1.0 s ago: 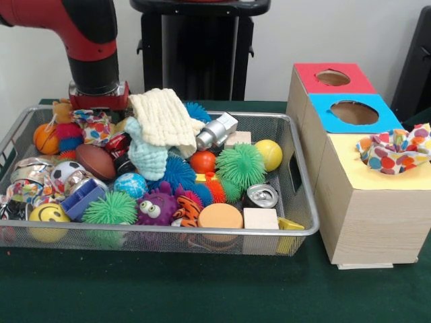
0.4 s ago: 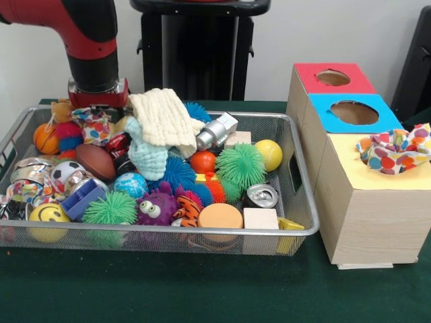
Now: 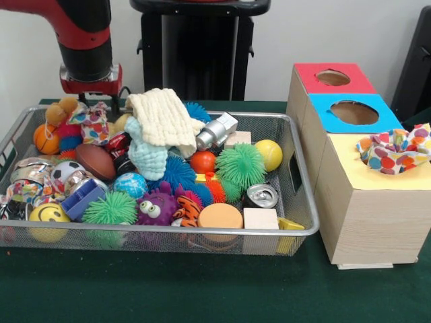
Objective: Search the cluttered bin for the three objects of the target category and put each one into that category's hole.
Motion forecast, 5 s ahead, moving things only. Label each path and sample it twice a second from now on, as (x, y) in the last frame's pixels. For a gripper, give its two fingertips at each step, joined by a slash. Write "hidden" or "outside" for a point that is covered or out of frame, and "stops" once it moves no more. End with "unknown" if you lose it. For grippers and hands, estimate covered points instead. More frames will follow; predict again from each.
crumpled polka-dot paper: (91, 123) (83, 130) (83, 143) (66, 160) (65, 160) (73, 152) (104, 98) (178, 73) (241, 90) (285, 99) (309, 96)
small brown football: (96, 161) (96, 161) (96, 164) (94, 172) (99, 169) stops
small soccer ball: (67, 176) (67, 176) (67, 176) (62, 187) (64, 187) (66, 184) (68, 178) stops
blue plastic block: (83, 201) (83, 201) (83, 201) (82, 209) (81, 210) stops
gripper: (109, 114)/(87, 114) (100, 115)/(77, 116) (98, 139)/(74, 139) (83, 172)/(58, 172) (70, 172)/(69, 172) (75, 168)/(75, 168) (103, 108)/(103, 108) (180, 72)/(180, 72) (245, 96)/(245, 96) (286, 103)/(285, 103) (325, 98)/(325, 98)

